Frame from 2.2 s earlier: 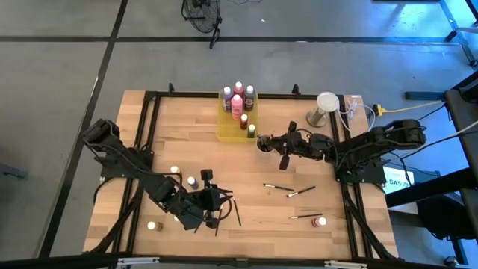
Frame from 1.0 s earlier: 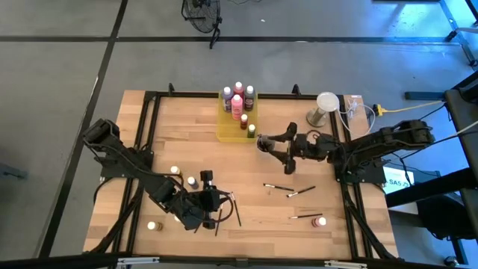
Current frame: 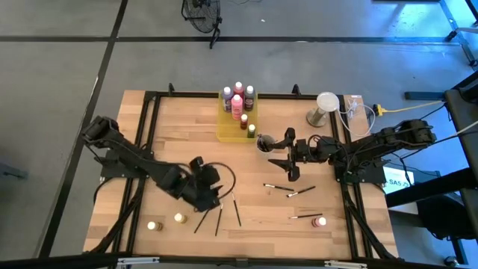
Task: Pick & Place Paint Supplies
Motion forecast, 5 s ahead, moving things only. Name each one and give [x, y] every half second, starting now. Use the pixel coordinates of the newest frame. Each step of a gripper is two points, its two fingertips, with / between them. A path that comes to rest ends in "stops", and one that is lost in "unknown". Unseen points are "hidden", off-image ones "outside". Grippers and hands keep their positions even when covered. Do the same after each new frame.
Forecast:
robot's left gripper: [218, 175]/[223, 186] [215, 175]/[218, 186] [209, 170]/[214, 180] [207, 176]/[212, 186] [207, 176]/[212, 186] [207, 177]/[211, 187] [206, 178]/[210, 188] [206, 178]/[211, 187] [206, 178]/[210, 187] [207, 179]/[210, 185] [208, 178]/[211, 183]

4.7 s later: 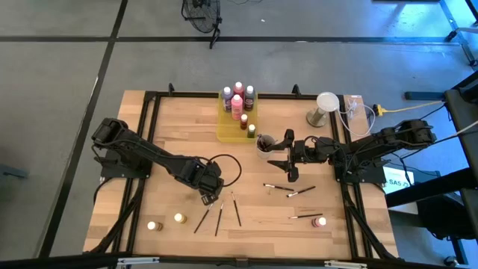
robot's left gripper: [207, 180]/[210, 185] [208, 177]/[211, 182] [211, 164]/[214, 169] [217, 123]/[221, 127] [227, 114]/[231, 117] [226, 117]/[230, 120] [226, 118]/[231, 122] [226, 118]/[232, 122] [225, 117]/[232, 122] [215, 136]/[222, 142] [214, 182]/[221, 190]

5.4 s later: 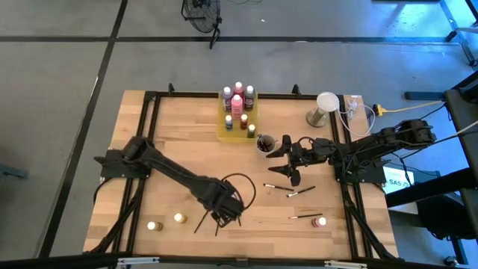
thin black paintbrush: [204, 217] [204, 217] [204, 217] [204, 217] [204, 217] [204, 217] [204, 217] [202, 215] [206, 210] [209, 207] hidden
robot's left gripper: [211, 201]/[217, 209] [212, 199]/[218, 208] [212, 197]/[217, 206] [212, 200]/[217, 208] [212, 202]/[217, 210] [214, 205]/[217, 210] [216, 206]/[217, 209] [218, 206]/[218, 206] [222, 203]/[222, 204] [223, 201]/[223, 202] [230, 191]/[230, 191]

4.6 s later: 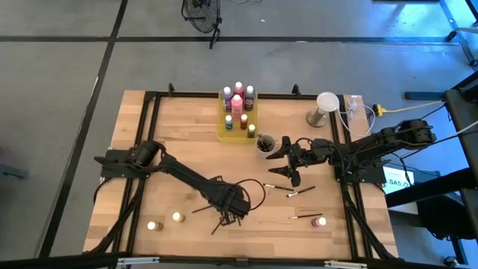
thin black paintbrush: [208, 207] hidden [260, 182] [264, 181] [269, 181] [273, 180] [273, 180] [269, 180] [283, 163] [277, 148] [270, 144]
robot's left gripper: [224, 201]/[224, 201] [232, 184]/[232, 185] [262, 180]/[262, 180] [277, 179]/[277, 179] [279, 177]/[279, 177] [278, 177]/[278, 177] [278, 177]/[278, 178] [274, 175]/[275, 185] [237, 167]/[238, 177] [224, 168]/[226, 177] [221, 170]/[223, 178]
robot's right gripper: [268, 170]/[266, 158] [269, 170]/[266, 158] [276, 181]/[271, 168] [279, 182]/[276, 166] [271, 187]/[268, 171] [269, 183]/[268, 175] [269, 180]/[269, 179] [269, 181]/[269, 180] [281, 165]/[281, 164] [276, 142]/[277, 141] [264, 138]/[265, 137]

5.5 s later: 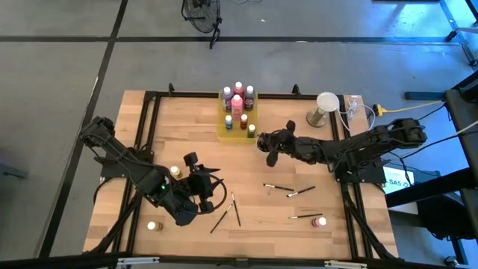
robot's right gripper: [261, 134]/[261, 134] [261, 135]/[262, 134] [261, 137]/[263, 135] [262, 159]/[262, 156] [264, 174]/[264, 171] [265, 182]/[264, 178] [265, 181]/[265, 181] [265, 182]/[263, 170] [271, 198]/[266, 185] [271, 195]/[271, 195] [273, 201]/[270, 192]

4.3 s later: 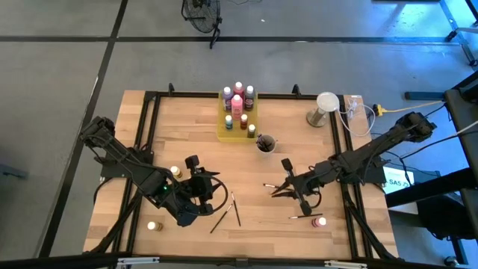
robot's right gripper: [272, 197]/[271, 195] [271, 197]/[270, 194] [273, 201]/[268, 184] [272, 200]/[268, 184] [270, 192]/[270, 192] [273, 199]/[271, 194] [273, 201]/[269, 186] [267, 190]/[267, 178] stops

